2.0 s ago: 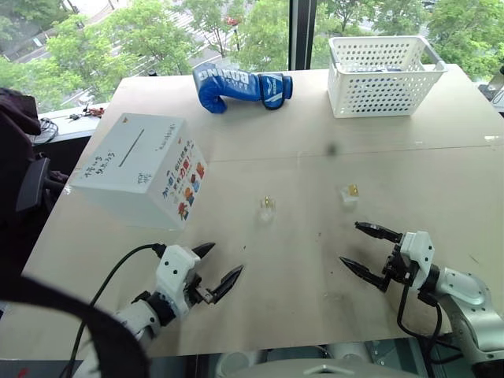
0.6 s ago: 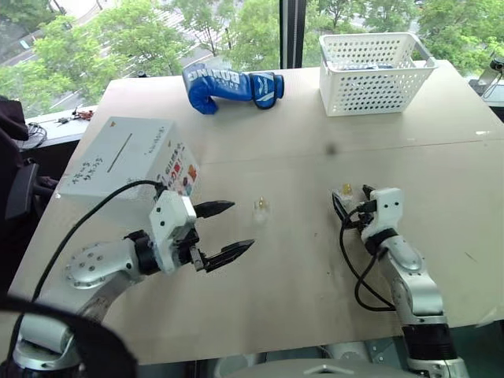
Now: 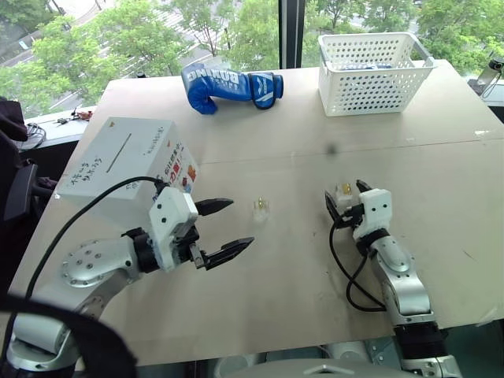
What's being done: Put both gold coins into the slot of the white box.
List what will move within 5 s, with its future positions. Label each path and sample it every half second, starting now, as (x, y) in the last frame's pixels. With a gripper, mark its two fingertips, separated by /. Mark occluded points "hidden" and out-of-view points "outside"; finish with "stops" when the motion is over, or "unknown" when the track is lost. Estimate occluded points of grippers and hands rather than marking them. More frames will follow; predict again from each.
gold coin: (346, 189) (346, 189) (318, 167) (277, 113) (265, 100) (261, 103) (254, 103) (247, 91) hidden hidden hidden
left gripper: (233, 202)/(254, 238) (233, 200)/(255, 236) (239, 184)/(260, 200) (231, 100)/(237, 98) (239, 90)/(242, 85) (245, 93)/(248, 87) (251, 100)/(253, 96) (238, 78)/(239, 74) (118, 0)/(124, 0) (106, 114)/(111, 113) (104, 130)/(109, 130)
right gripper: (325, 191)/(358, 180) (339, 186)/(343, 183) (314, 164)/(316, 161) (274, 107)/(276, 104) (263, 94)/(265, 91) (258, 97)/(259, 94) (253, 97)/(254, 93) (264, 107)/(276, 103) (272, 130)/(280, 94) (257, 132)/(269, 97) (256, 131)/(270, 97)

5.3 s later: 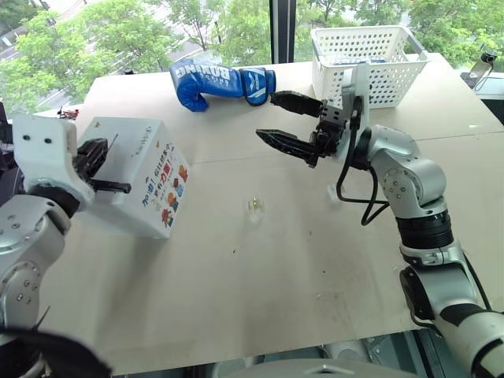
gold coin: (254, 202) (254, 202) (251, 203) (256, 202) (254, 202) (251, 202) (239, 183) (249, 134) (256, 104) (245, 94) (242, 90)
left gripper: (102, 140)/(107, 140) (94, 138)/(124, 141) (140, 168)/(181, 183) (171, 225)/(209, 240) (172, 221)/(210, 236) (176, 224)/(213, 240) (179, 197)/(214, 210) (188, 125)/(204, 119) (221, 101)/(227, 94) (232, 103)/(236, 97) (226, 102)/(229, 95)
right gripper: (256, 131)/(270, 97) (256, 131)/(271, 97) (249, 176)/(263, 143) (235, 207)/(252, 179) (236, 210)/(254, 185) (242, 205)/(250, 193) (237, 182)/(239, 178) (248, 132)/(250, 129) (255, 101)/(257, 98) (244, 89)/(246, 86) (240, 85)/(243, 82)

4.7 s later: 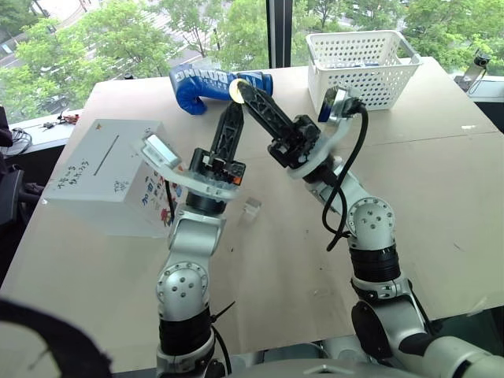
gold coin: (239, 91) (244, 90) (228, 100) (227, 101) (217, 73) (184, 28) (134, 58) (84, 129) (94, 152) hidden hidden
left gripper: (233, 105)/(237, 98) (220, 100)/(224, 93) (223, 109)/(226, 103) (222, 105)/(223, 101) (206, 66)/(208, 62) (170, 7)/(174, 3) (126, 38)/(132, 37) (81, 116)/(86, 115) (92, 142)/(98, 142) (108, 151)/(117, 154) (167, 153)/(192, 167)
right gripper: (238, 85)/(240, 82) (242, 84)/(244, 82) (226, 96)/(228, 94) (225, 96)/(227, 94) (236, 109)/(241, 104) (254, 121)/(262, 104) (250, 121)/(257, 92) (241, 143)/(244, 111) (240, 148)/(243, 115) (248, 153)/(253, 122) (280, 174)/(283, 145)

